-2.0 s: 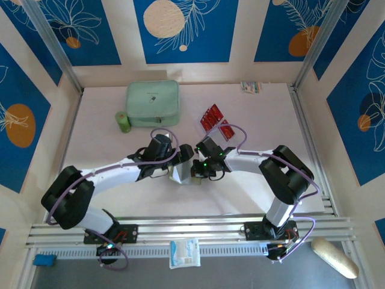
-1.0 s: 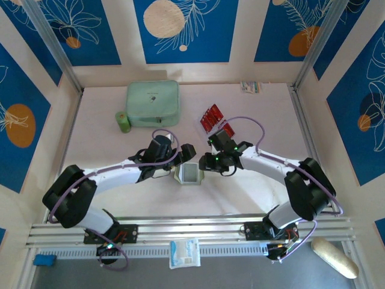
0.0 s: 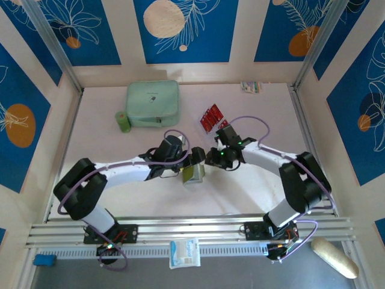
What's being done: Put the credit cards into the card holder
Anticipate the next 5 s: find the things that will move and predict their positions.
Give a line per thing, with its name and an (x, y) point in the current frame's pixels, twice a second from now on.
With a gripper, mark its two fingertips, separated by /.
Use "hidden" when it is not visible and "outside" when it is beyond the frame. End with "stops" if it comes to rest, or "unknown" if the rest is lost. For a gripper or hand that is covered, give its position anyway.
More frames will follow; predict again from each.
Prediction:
robot's left gripper: (188, 163)/(204, 156) (192, 169)/(210, 165) (187, 169)/(207, 168) (169, 146)/(187, 140) (159, 162)/(179, 158) (158, 163)/(178, 161) (165, 171)/(185, 171) (167, 173)/(187, 174) stops
robot's right gripper: (208, 163)/(213, 164) (225, 161)/(231, 164) (223, 164)/(225, 165) (205, 166)/(205, 166) (188, 168)/(188, 168) (195, 177)/(196, 177) (196, 178)/(196, 178) (198, 173)/(198, 173) (202, 167)/(207, 168) (199, 167)/(204, 168) (202, 168)/(202, 168)

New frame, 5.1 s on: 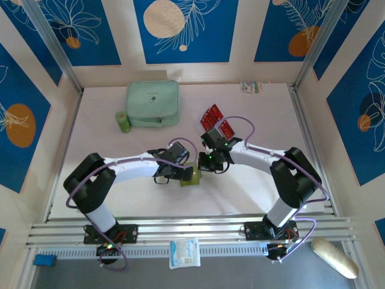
robot's right gripper: (201, 168)/(202, 168) (197, 169)/(197, 169) (195, 171)/(195, 171) (194, 171)/(194, 171) (195, 171)/(195, 171) (195, 171)/(195, 171) (193, 172)/(193, 172) (194, 172)/(194, 172) (194, 172)/(194, 172) (193, 171)/(194, 172) (200, 159)/(212, 164)

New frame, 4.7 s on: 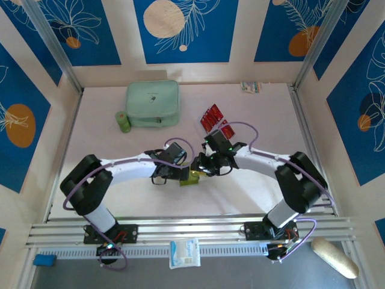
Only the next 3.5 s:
robot's left gripper: (163, 171)/(183, 174) (162, 155)/(183, 156) (119, 142)/(144, 139) (100, 140)/(123, 137) (105, 141)/(127, 140) (112, 139)/(133, 139) (115, 136)/(135, 138) (115, 136)/(136, 138)
robot's right gripper: (193, 170)/(199, 172) (213, 153)/(228, 160) (246, 146)/(265, 157) (269, 143)/(288, 155) (260, 138)/(280, 146) (255, 136)/(274, 140) (247, 131)/(266, 133) (246, 132)/(265, 133)

